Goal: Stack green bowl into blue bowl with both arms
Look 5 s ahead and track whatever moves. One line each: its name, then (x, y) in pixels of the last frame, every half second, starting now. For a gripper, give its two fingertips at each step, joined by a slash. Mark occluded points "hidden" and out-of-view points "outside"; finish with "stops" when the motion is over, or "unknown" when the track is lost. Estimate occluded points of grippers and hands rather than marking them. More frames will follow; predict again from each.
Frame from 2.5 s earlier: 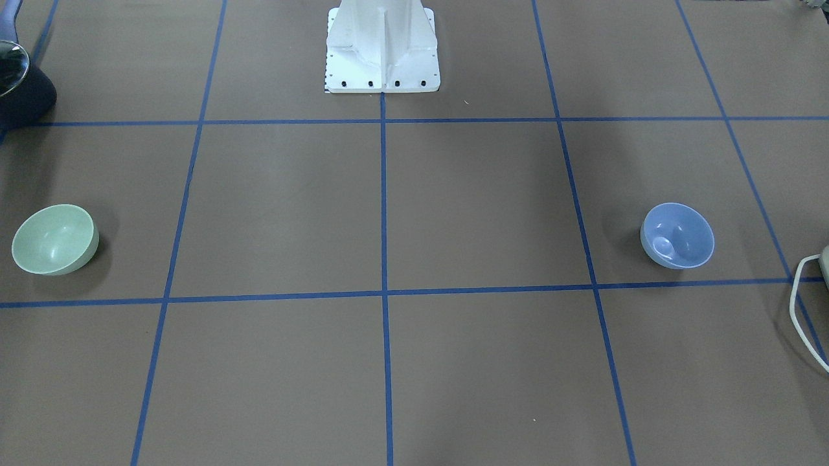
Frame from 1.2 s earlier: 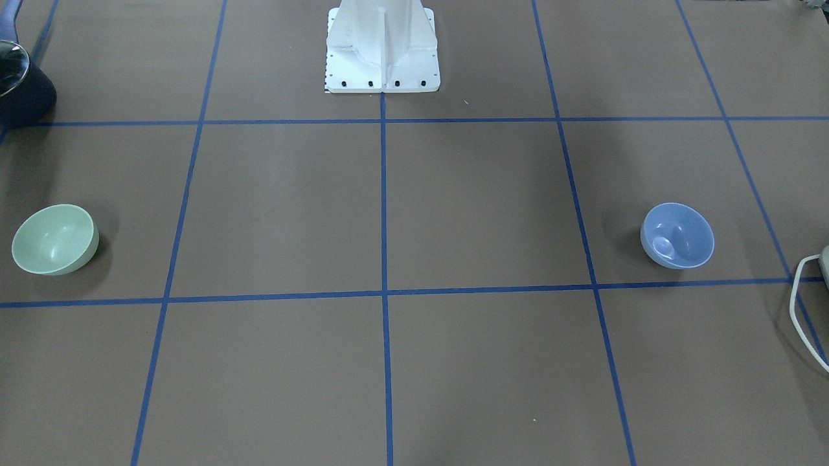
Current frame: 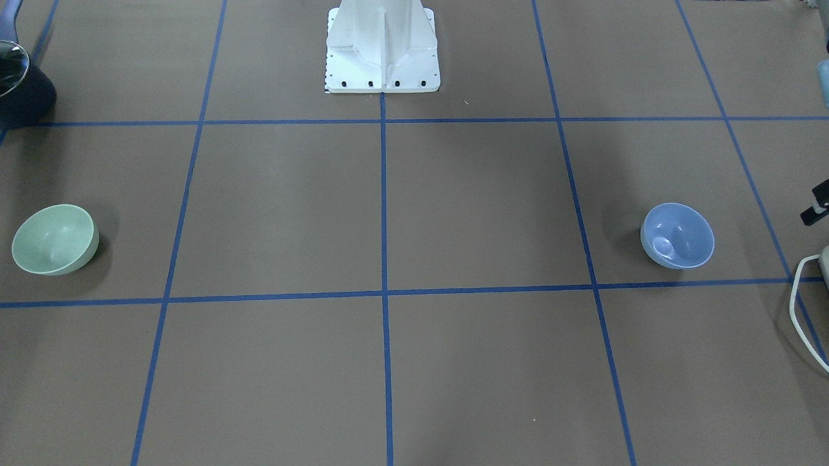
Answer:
blue bowl: (677, 236) (677, 236) (677, 236) (677, 236) (677, 236) (677, 236) (668, 234) (659, 233) (578, 222) (486, 210) (442, 204)
robot's left gripper: outside/(824, 225) outside/(780, 249) (783, 264)/(735, 253) (753, 258)/(707, 247) (738, 255)/(697, 245) (725, 255)/(698, 248) (711, 252)/(708, 252) (690, 245)/(688, 244) (629, 231)/(626, 231) (518, 216)/(515, 215) (469, 206)/(467, 206)
robot's right gripper: outside outside outside outside outside outside outside outside (6, 222)/outside (22, 237)/outside (42, 245)/outside

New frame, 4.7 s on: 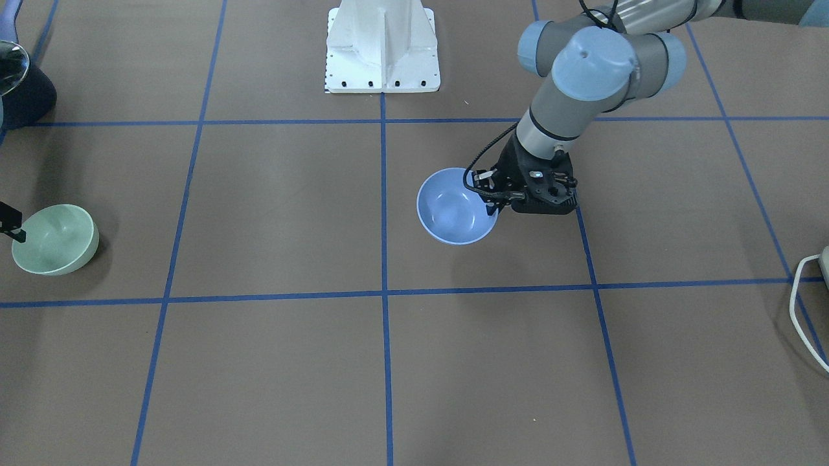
blue bowl: (457, 206) (436, 204) (415, 202) (411, 199) (408, 201) (400, 202) (390, 203) stops
green bowl: (56, 239) (56, 239) (56, 239) (56, 239) (60, 244) (70, 253) (81, 263) (85, 269) (98, 267) (148, 255) (217, 236)
robot's left gripper: (498, 211)/(496, 211) (461, 206)/(459, 206) (454, 203)/(452, 203) (451, 202)/(449, 202) (444, 201)/(442, 201) (433, 201)/(430, 201) (425, 205)/(423, 205) (425, 205)/(422, 205) (438, 203)/(407, 200) (510, 208)/(467, 199) (670, 218)/(620, 203)
robot's right gripper: (28, 239)/outside (45, 246)/outside (47, 248)/(1, 258) (39, 252)/(23, 256) (38, 256)/(35, 257) (56, 268)/(54, 268) (58, 276)/(55, 277) (52, 279)/(49, 279) (56, 281)/(54, 282) (117, 262)/(115, 262) (228, 231)/(226, 231)

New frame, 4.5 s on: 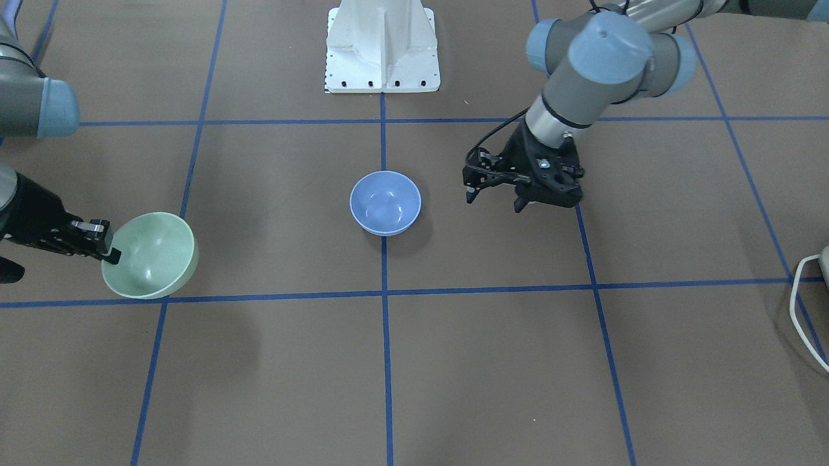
green bowl: (150, 255) (220, 235) (290, 215) (360, 196) (372, 189) (382, 184) (382, 188) (384, 195) stops
robot's left gripper: (516, 208)/(472, 199) (677, 219)/(627, 203) (809, 218)/(754, 200) outside/(812, 189) outside/(826, 182) stops
robot's right gripper: (122, 260)/(120, 260) (232, 230)/(230, 230) (295, 212)/(292, 212) (333, 198)/(330, 198) (350, 186)/(348, 186) (354, 186)/(352, 186) (353, 190)/(351, 190) (359, 199)/(357, 199) (355, 203)/(353, 203) (355, 201)/(353, 201) (359, 197)/(356, 197)

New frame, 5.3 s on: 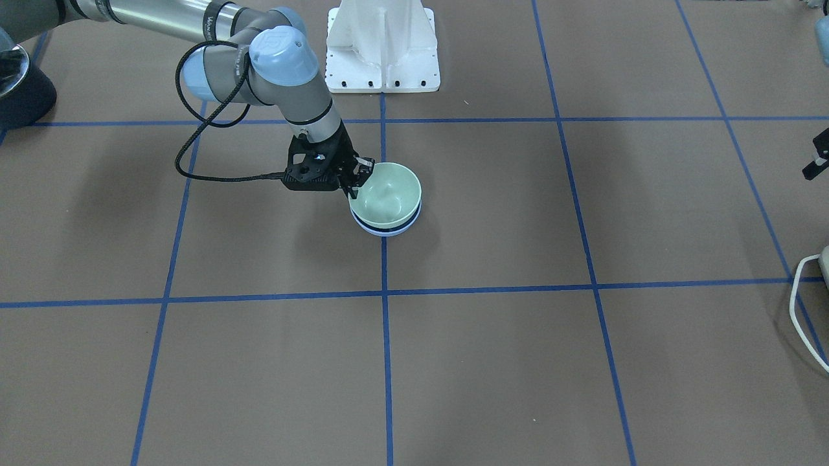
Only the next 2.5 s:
robot's left gripper: outside/(826, 181) outside/(826, 181) outside/(826, 181) outside outside outside
robot's right gripper: (357, 197)/(355, 197) (360, 198)/(355, 198) (357, 213)/(318, 213) (211, 260)/(157, 265) outside outside

